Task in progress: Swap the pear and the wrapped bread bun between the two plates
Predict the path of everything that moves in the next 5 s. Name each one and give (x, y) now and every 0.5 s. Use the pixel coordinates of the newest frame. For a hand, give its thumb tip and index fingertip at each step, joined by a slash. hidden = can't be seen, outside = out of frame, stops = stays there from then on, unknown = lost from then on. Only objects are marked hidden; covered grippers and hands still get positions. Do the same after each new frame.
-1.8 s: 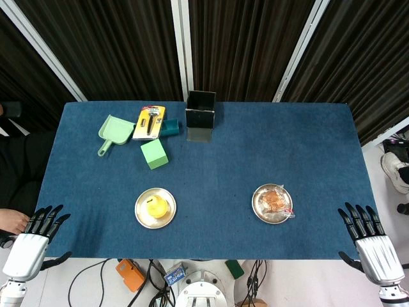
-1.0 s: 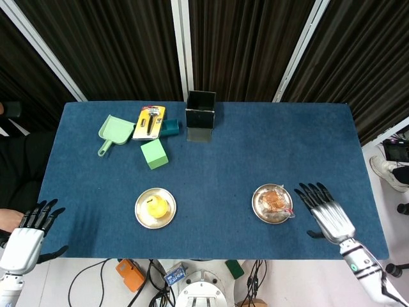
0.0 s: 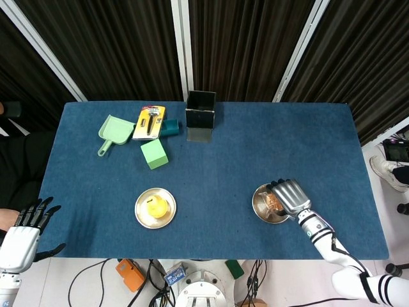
yellow pear: (157, 207) (157, 207) (157, 207) (157, 207) (157, 207) (157, 207) (162, 204) (188, 211) (207, 218) stops
wrapped bread bun: (276, 201) (229, 182) (216, 180) (208, 180) stops
left robot hand: (65, 244)/(61, 207) (64, 244)/(59, 205) (67, 246)/(65, 207) (93, 244)/(93, 205) (139, 235)/(142, 195) (157, 224)/(162, 187) (165, 218)/(167, 190) (191, 224)/(194, 199) (212, 235)/(222, 201) (215, 224)/(226, 181) (214, 205)/(222, 161)
right robot hand: (277, 213)/(267, 187) (231, 193)/(220, 166) (232, 200)/(218, 165) (268, 219)/(260, 178) (322, 243)/(325, 199) (325, 244)/(328, 200) (326, 243)/(329, 198) (327, 242)/(331, 196) (329, 239)/(333, 193) stops

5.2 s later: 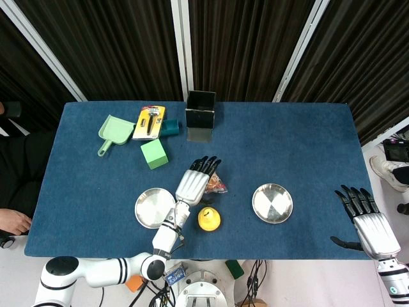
yellow pear: (209, 219) (209, 219) (209, 219) (209, 219) (209, 219) (209, 219) (209, 219) (212, 214) (257, 191) (268, 201) (272, 205)
wrapped bread bun: (208, 180) (207, 177) (197, 182) (167, 205) (159, 210) stops
left robot hand: (213, 201)/(220, 161) (209, 189)/(209, 168) (194, 197)/(198, 173) (168, 218)/(173, 188) (135, 227)/(143, 189) (101, 239)/(100, 195) (91, 240)/(88, 196) (91, 240)/(86, 196) (91, 240)/(88, 195) (92, 239)/(88, 195) (86, 242)/(79, 196)
right robot hand: (331, 237)/(335, 191) (334, 239)/(339, 192) (330, 239)/(334, 193) (327, 241)/(329, 195) (312, 243)/(307, 198) (258, 234)/(242, 194) (212, 236)/(190, 198) (213, 227)/(200, 201) (254, 204)/(247, 178) (268, 214)/(260, 182) (284, 222)/(280, 179)

